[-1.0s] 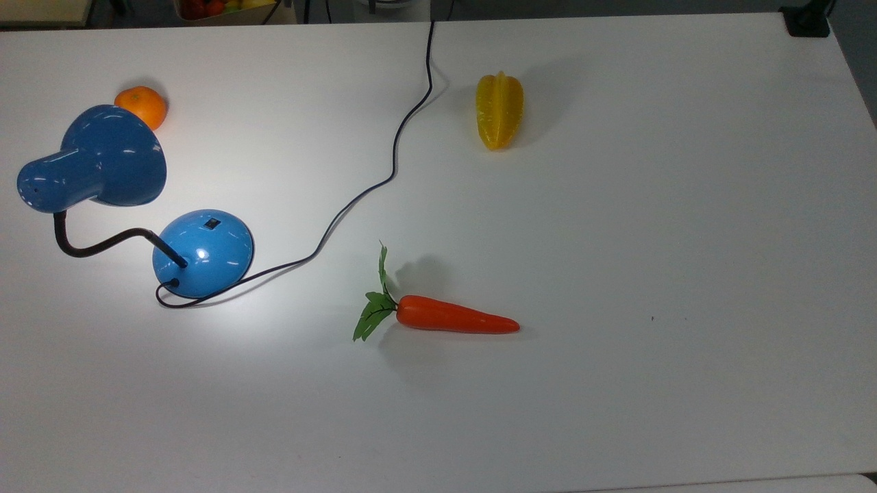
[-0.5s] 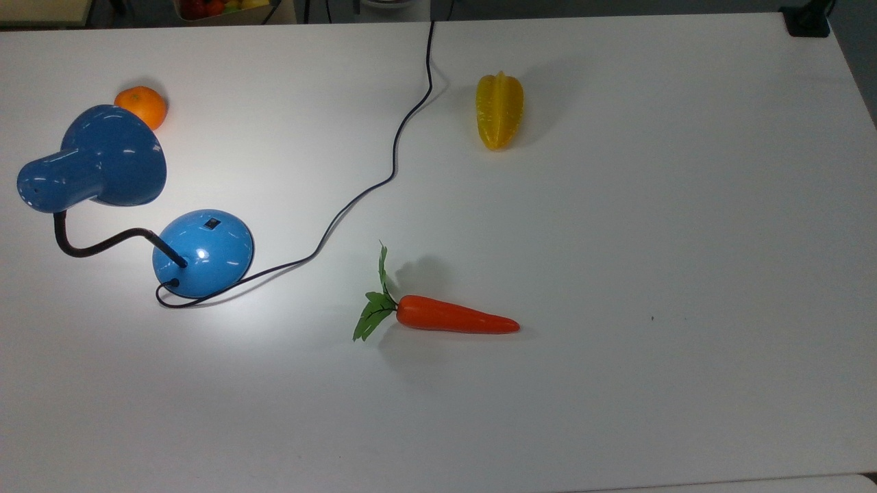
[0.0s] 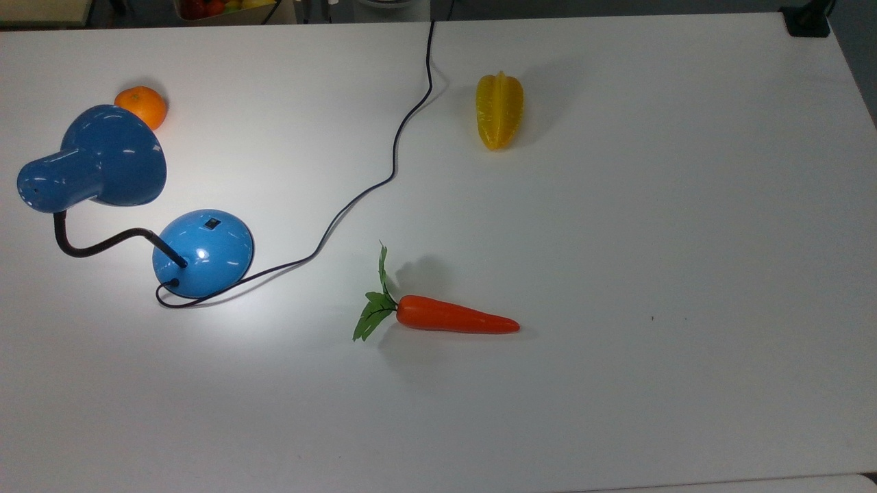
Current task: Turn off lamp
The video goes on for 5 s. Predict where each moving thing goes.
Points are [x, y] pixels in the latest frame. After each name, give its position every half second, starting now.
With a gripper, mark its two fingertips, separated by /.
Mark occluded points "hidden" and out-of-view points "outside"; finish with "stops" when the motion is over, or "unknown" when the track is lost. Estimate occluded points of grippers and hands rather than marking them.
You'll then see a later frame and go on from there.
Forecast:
gripper: [308, 13]/[324, 14] [316, 18]/[317, 18] [295, 71]/[296, 71] [285, 133]/[285, 133] [252, 178]/[253, 179] [220, 203]/[221, 203] [216, 215]/[217, 215] [217, 220]/[217, 220] [218, 219]/[218, 220] [232, 202]/[233, 202] [291, 133]/[292, 133]

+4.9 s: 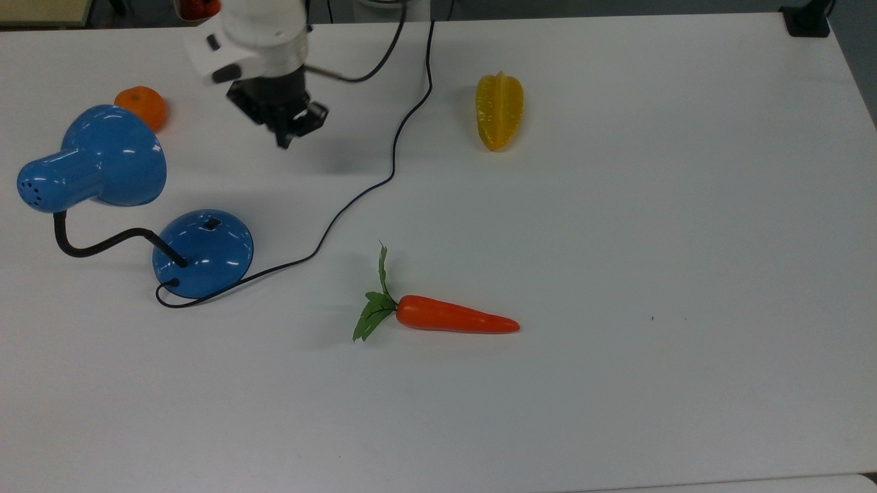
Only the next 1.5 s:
gripper: [284, 142]/[284, 143] [341, 72]/[341, 72] [333, 9]/[344, 9] outside

